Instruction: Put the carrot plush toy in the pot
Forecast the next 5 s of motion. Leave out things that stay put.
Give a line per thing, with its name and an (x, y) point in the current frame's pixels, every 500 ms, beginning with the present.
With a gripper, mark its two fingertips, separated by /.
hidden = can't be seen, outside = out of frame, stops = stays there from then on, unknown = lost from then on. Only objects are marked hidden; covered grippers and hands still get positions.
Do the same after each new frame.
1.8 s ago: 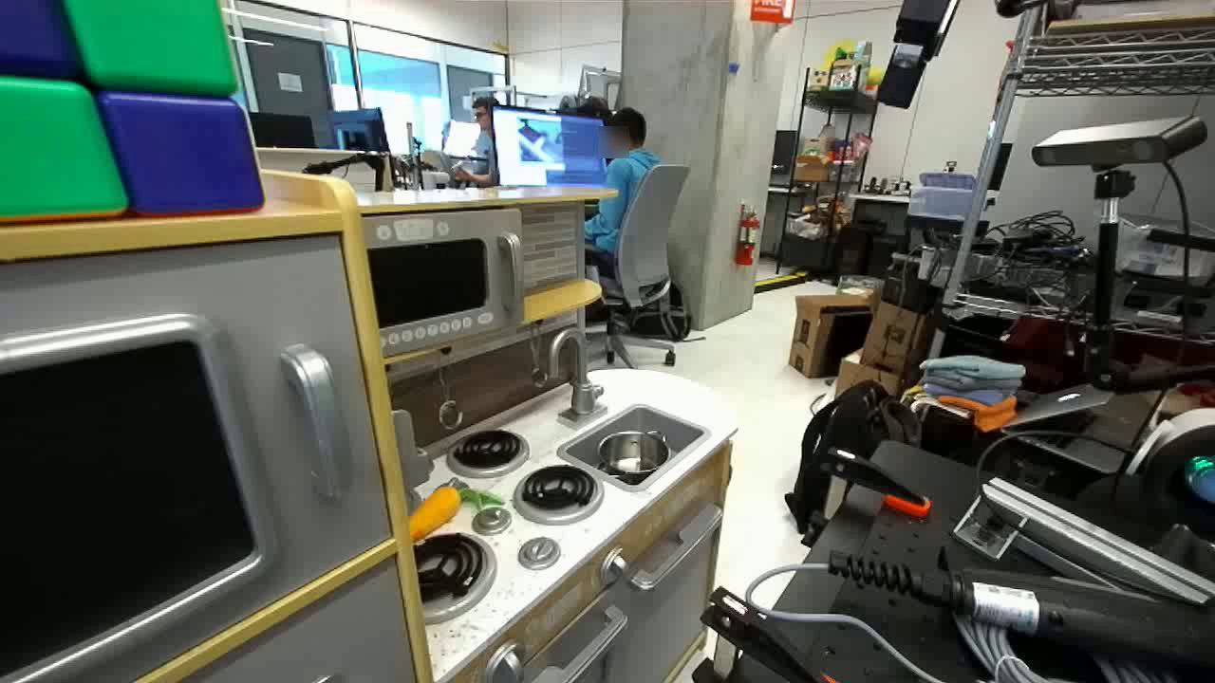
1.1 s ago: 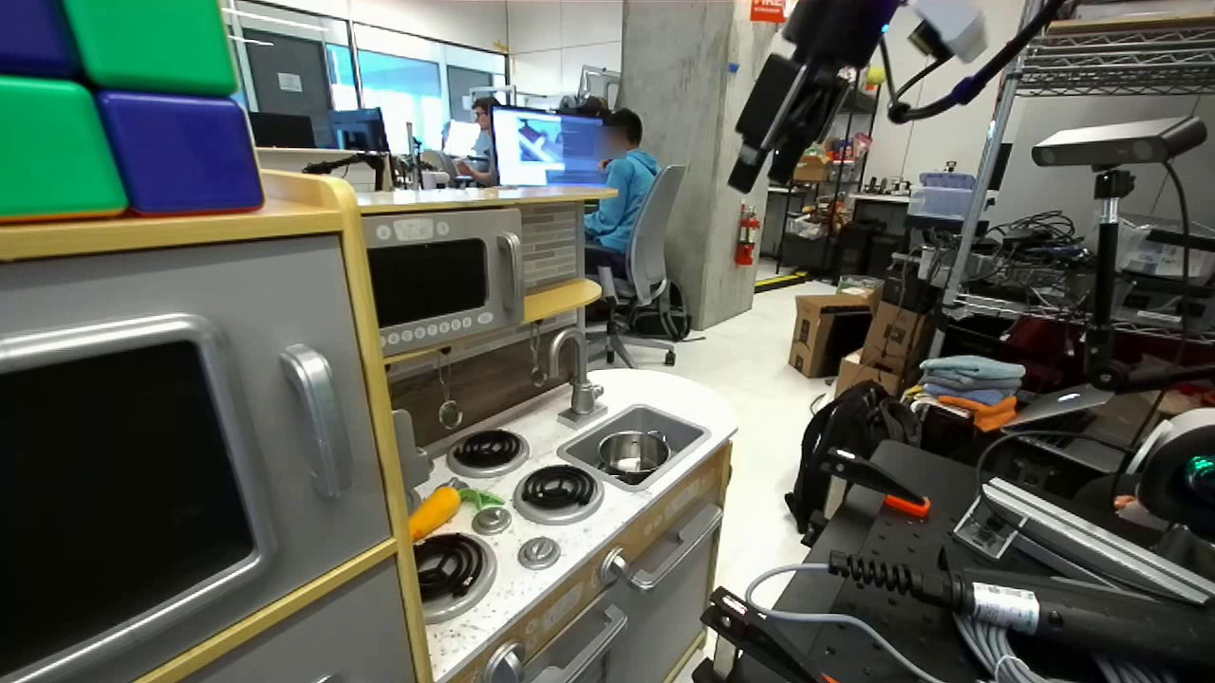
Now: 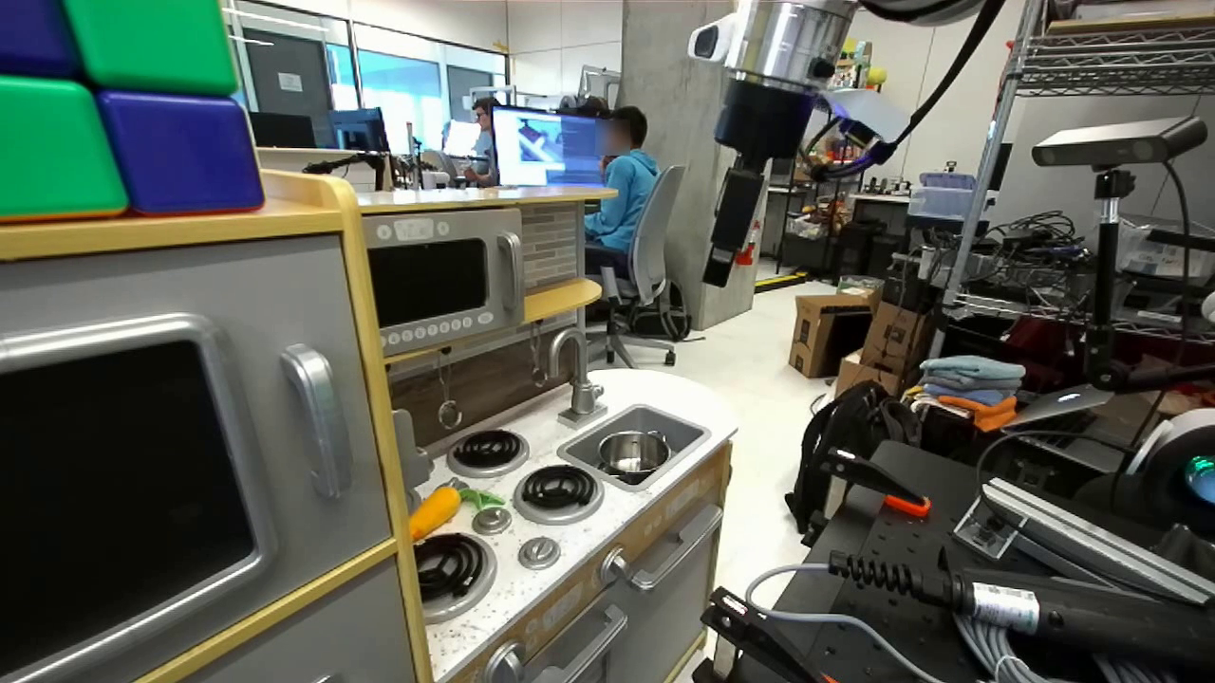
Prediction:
gripper: (721, 255)/(715, 283) (720, 258)/(749, 291) (722, 254)/(771, 288) (676, 243)/(710, 290) (572, 261)/(586, 317) (564, 268)/(565, 318) (566, 291)/(570, 343) (573, 385)/(588, 439) (519, 406)/(538, 461) (502, 400)/(518, 455) (502, 415)/(520, 470)

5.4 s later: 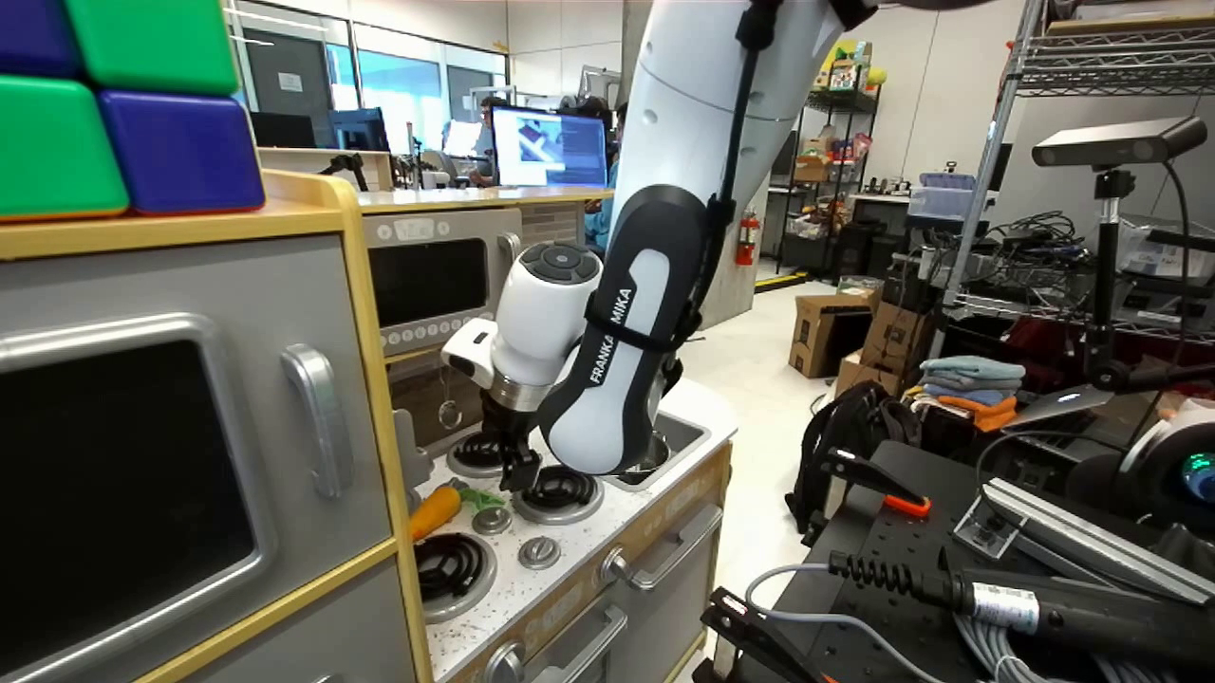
orange carrot plush toy: (440, 508) (440, 508) (440, 508) (440, 508) (440, 502) (440, 496) (499, 468) (562, 439) (625, 410) stops
gripper: (490, 430)/(507, 484) (477, 445)/(495, 497) (466, 470)/(485, 523) (446, 466)/(465, 518) (439, 480)/(449, 511) (453, 481)/(454, 487) (541, 434)/(541, 438) (613, 414)/(612, 418) (640, 405)/(639, 408) stops

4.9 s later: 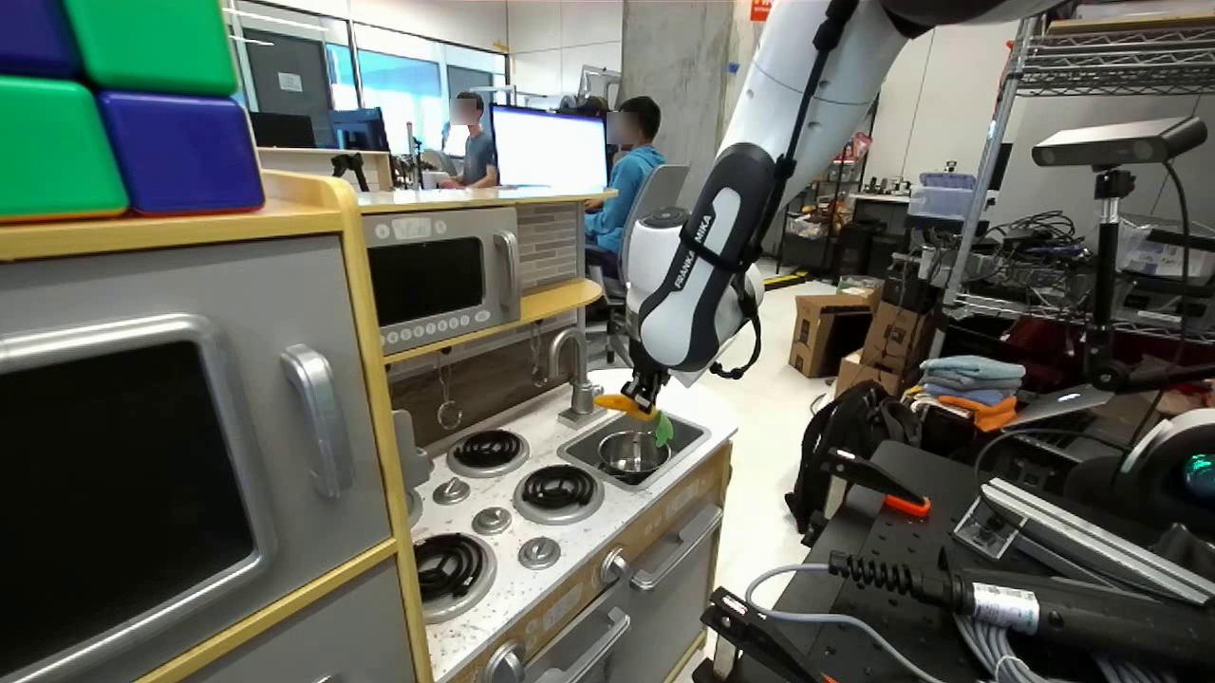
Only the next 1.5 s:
orange carrot plush toy: (630, 410) (621, 401) (624, 421) (628, 443)
gripper: (649, 407)/(646, 410) (640, 398)/(636, 401) (641, 381)/(619, 400) (629, 371)/(598, 398)

